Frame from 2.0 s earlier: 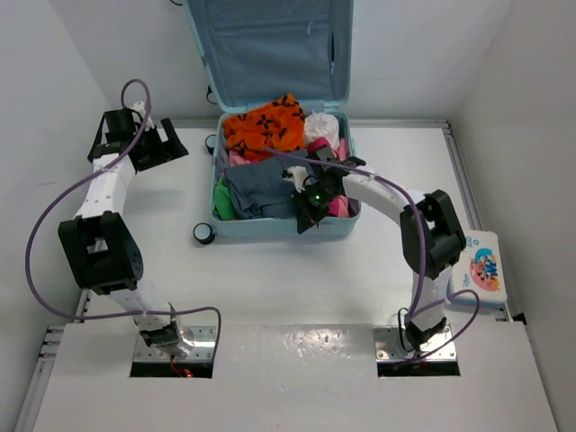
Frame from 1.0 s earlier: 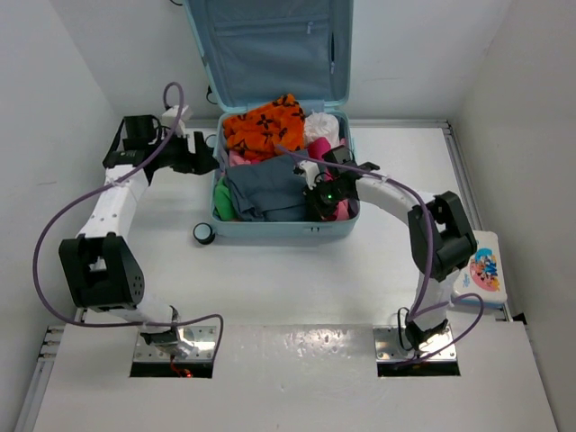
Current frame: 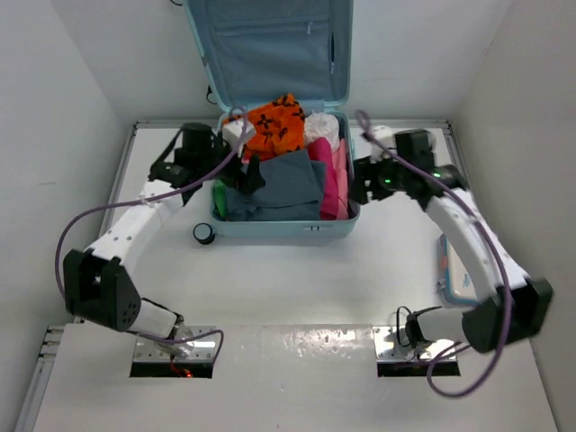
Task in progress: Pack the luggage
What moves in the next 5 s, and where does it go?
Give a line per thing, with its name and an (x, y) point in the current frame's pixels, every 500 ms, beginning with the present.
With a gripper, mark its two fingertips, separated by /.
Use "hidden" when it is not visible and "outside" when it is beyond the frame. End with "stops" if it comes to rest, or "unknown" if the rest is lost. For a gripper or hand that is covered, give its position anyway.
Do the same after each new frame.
white and blue first aid tin: (474, 269) (474, 269) (474, 269) (472, 267) (472, 267) (455, 264) (422, 264) (407, 266) stops
robot's left gripper: (244, 165)/(265, 181) (295, 177)/(312, 200) (320, 199)/(335, 220) (324, 194)/(340, 215) (323, 195)/(340, 215) (322, 202)/(338, 221) (348, 236)/(360, 256) (344, 248)/(359, 265) (343, 262)/(364, 270) (359, 287)/(383, 286) (365, 281)/(390, 278)
robot's right gripper: (350, 194)/(367, 188) (430, 249)/(463, 249) (458, 260)/(490, 259) (468, 272)/(496, 268) (515, 270)/(515, 270) (490, 277)/(490, 277) (446, 268)/(457, 264) (430, 273)/(447, 272) (410, 273)/(425, 277) (399, 272)/(411, 287) (431, 254)/(458, 256)

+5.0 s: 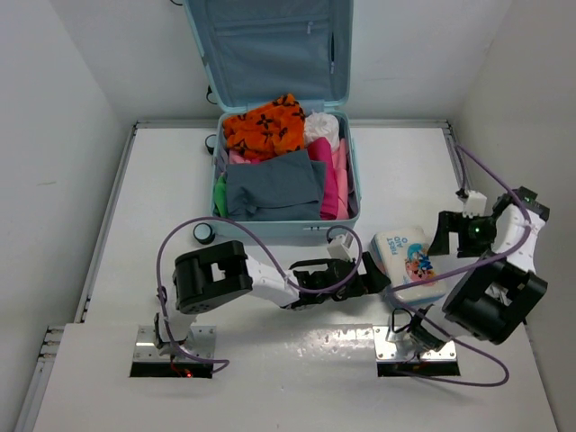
white and blue first aid tin: (408, 266) (407, 266) (404, 266) (403, 265) (400, 265) (398, 266) (396, 260) (394, 254) (392, 248) (396, 244) (390, 219)
robot's left gripper: (365, 282)/(390, 279) (366, 282)/(390, 276) (377, 278)/(400, 272) (374, 279)/(395, 271) (380, 279)/(398, 278) (377, 280)/(395, 287) (377, 273)/(395, 286) (373, 262)/(389, 274) (373, 261)/(388, 273) (373, 260)/(386, 271) (333, 122)/(341, 126)
robot's right gripper: (429, 253)/(456, 256) (421, 260)/(441, 264) (409, 260)/(418, 263) (408, 263)/(419, 266) (403, 257)/(414, 257) (401, 260)/(413, 257) (404, 258)/(416, 253) (400, 247)/(411, 241) (399, 247)/(410, 241) (398, 244)/(409, 238) (317, 172)/(317, 172)

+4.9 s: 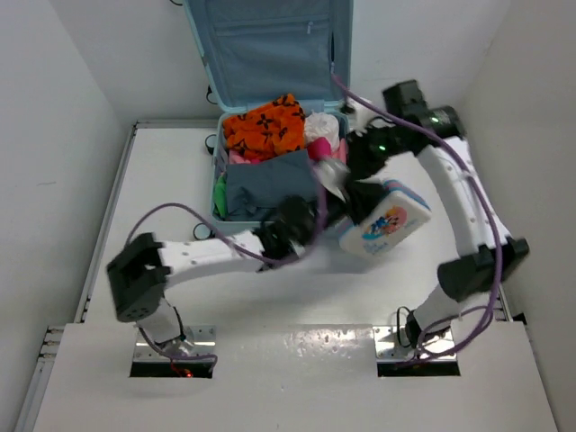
white and blue first aid tin: (384, 220) (416, 214) (421, 214) (422, 214) (420, 216) (409, 231) (401, 240) stops
robot's left gripper: (379, 179)/(386, 184) (243, 116)/(266, 118) (319, 163)/(338, 176) (375, 212)/(394, 222) (388, 225)/(412, 223) (388, 241)/(413, 233) (367, 246)/(391, 236) (353, 249)/(377, 240) (371, 240)/(393, 234) (374, 240)/(394, 239) (376, 241)/(394, 241)
robot's right gripper: (345, 177)/(346, 176) (317, 173)/(330, 169) (422, 190)/(451, 187) (437, 198)/(462, 194) (421, 214)/(437, 214) (414, 232)/(424, 233) (407, 243)/(419, 249) (406, 243)/(418, 251) (402, 249)/(415, 256) (402, 253)/(415, 256) (402, 250)/(415, 250)

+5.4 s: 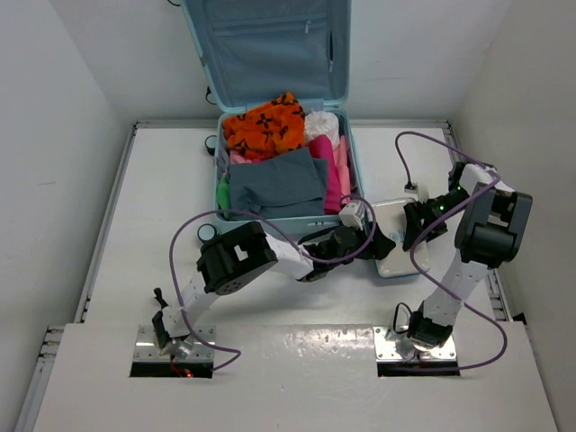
white and blue first aid tin: (400, 238) (401, 229) (402, 214) (401, 187) (342, 279) (337, 283) stops
robot's left gripper: (377, 239)/(396, 243) (382, 229)/(404, 236) (384, 214)/(407, 224) (391, 216)/(410, 226) (441, 205)/(441, 206) (363, 205)/(378, 229) (299, 235)/(297, 273) (296, 272)/(282, 297) (312, 274)/(299, 294) (314, 273)/(302, 292) (316, 277)/(303, 294)
robot's right gripper: (402, 248)/(415, 244) (403, 241)/(417, 234) (404, 226)/(419, 220) (397, 180)/(410, 171) (351, 182)/(351, 182) (390, 157)/(393, 162) (363, 234)/(374, 240) (354, 256)/(373, 269) (353, 256)/(372, 270) (360, 254)/(376, 264) (351, 258)/(366, 272)

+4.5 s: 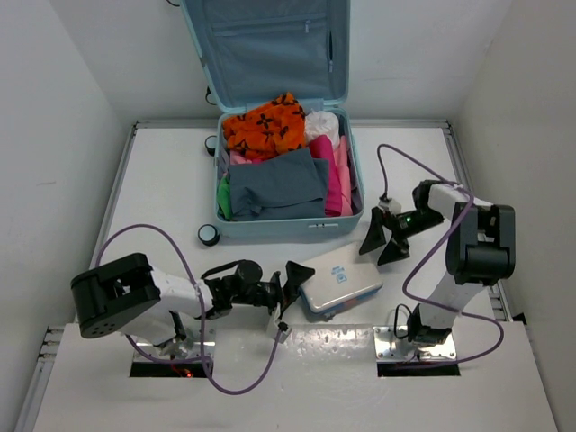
white and blue first aid tin: (338, 281) (337, 281) (335, 281) (332, 281) (325, 264) (313, 218) (300, 171) (278, 141) (263, 138) (261, 139) (265, 145)
robot's left gripper: (314, 273)/(302, 292) (316, 277)/(303, 294) (305, 287)/(285, 298) (310, 294)/(292, 302) (327, 281)/(314, 289) (331, 278)/(321, 289) (358, 187)/(364, 215) (252, 126)/(260, 146) (281, 133)/(288, 160) (318, 132)/(336, 164) (167, 76)/(188, 75)
robot's right gripper: (360, 254)/(376, 264) (351, 258)/(366, 272) (351, 261)/(365, 273) (349, 262)/(363, 273) (341, 260)/(354, 269) (348, 264)/(356, 266) (382, 169)/(398, 177) (389, 180)/(406, 192) (391, 187)/(409, 200) (390, 188)/(407, 200) (386, 167)/(409, 174)

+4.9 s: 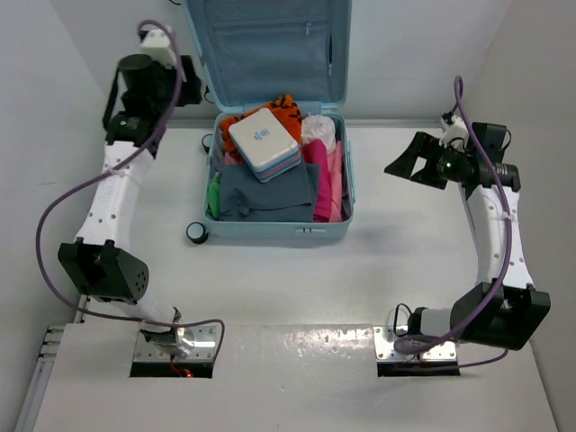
light blue suitcase: (274, 121) (274, 121) (276, 121) (278, 121) (277, 121) (275, 131) (274, 144) (272, 157) (272, 162) (278, 163) (282, 163)
robot's left gripper: (176, 79)/(200, 80) (180, 67)/(192, 63) (194, 57)/(204, 57) (207, 55)/(220, 56) (200, 35)/(218, 36) (198, 40)/(198, 40) (192, 126)/(214, 137) (162, 178)/(190, 204) (154, 108)/(173, 111) (200, 127)/(213, 131) (114, 150)/(136, 139)
robot's right gripper: (386, 169)/(409, 176) (386, 173)/(411, 179) (386, 176)/(409, 182) (387, 174)/(410, 181) (386, 175)/(409, 182) (384, 174)/(406, 183) (385, 199)/(407, 206) (400, 200)/(423, 208) (384, 188)/(406, 194) (373, 187)/(394, 194) (354, 190)/(370, 197)

